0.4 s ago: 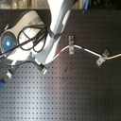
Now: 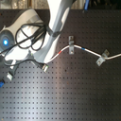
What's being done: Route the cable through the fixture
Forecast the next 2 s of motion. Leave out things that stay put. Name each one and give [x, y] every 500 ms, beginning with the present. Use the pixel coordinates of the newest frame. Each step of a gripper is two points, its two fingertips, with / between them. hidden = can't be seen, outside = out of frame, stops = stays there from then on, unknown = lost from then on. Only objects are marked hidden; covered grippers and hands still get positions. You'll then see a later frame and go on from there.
robot gripper: [27, 54]/[29, 53] [25, 52]/[27, 51] [25, 53]/[26, 51] [24, 53]/[26, 51] [23, 53]/[25, 51]

